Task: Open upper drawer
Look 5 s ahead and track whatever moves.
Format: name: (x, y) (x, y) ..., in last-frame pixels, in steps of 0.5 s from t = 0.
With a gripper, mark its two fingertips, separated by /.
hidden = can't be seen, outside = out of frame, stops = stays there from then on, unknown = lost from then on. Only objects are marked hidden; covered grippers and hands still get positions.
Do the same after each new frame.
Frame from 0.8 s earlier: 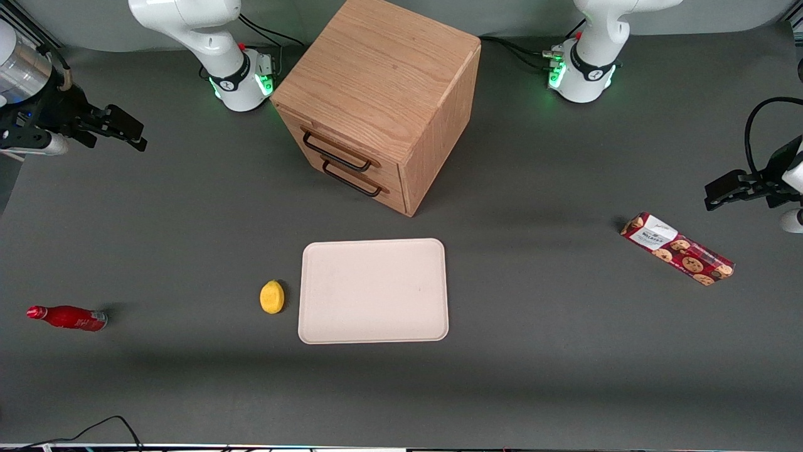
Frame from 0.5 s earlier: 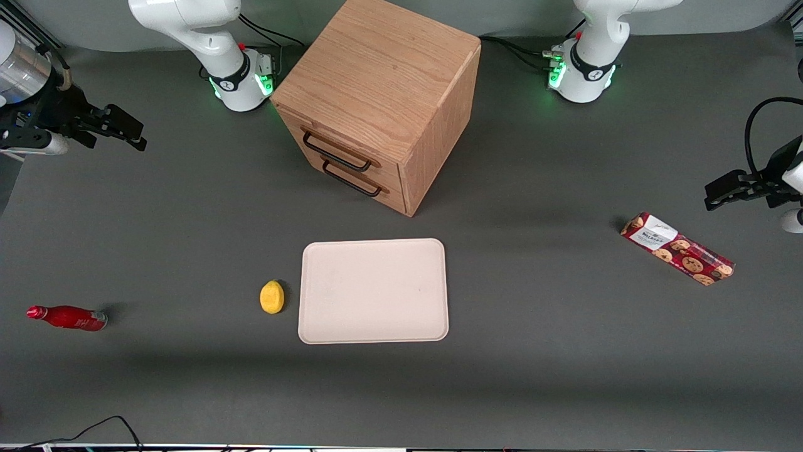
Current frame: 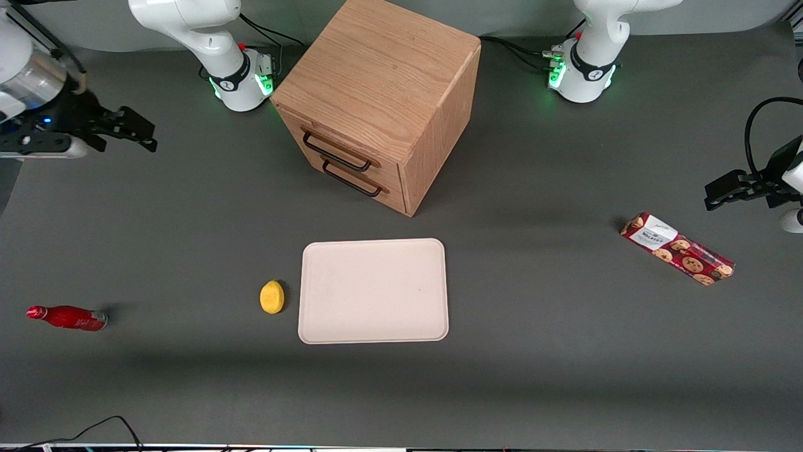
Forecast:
wooden upper drawer with black handle: (375, 102) (375, 102) (375, 102) (375, 102) (375, 102) (375, 102) (369, 111) (362, 121) (351, 137) (334, 163) (314, 194)
gripper: (106, 148)/(153, 148) (200, 128)/(247, 115) (248, 133)/(280, 101) (278, 163)/(302, 129) (301, 188)/(324, 156) (312, 181)/(334, 151) (316, 182)/(339, 152) (309, 196)/(332, 167) (292, 226)/(317, 197) (264, 249)/(288, 218) (239, 280)/(262, 247)

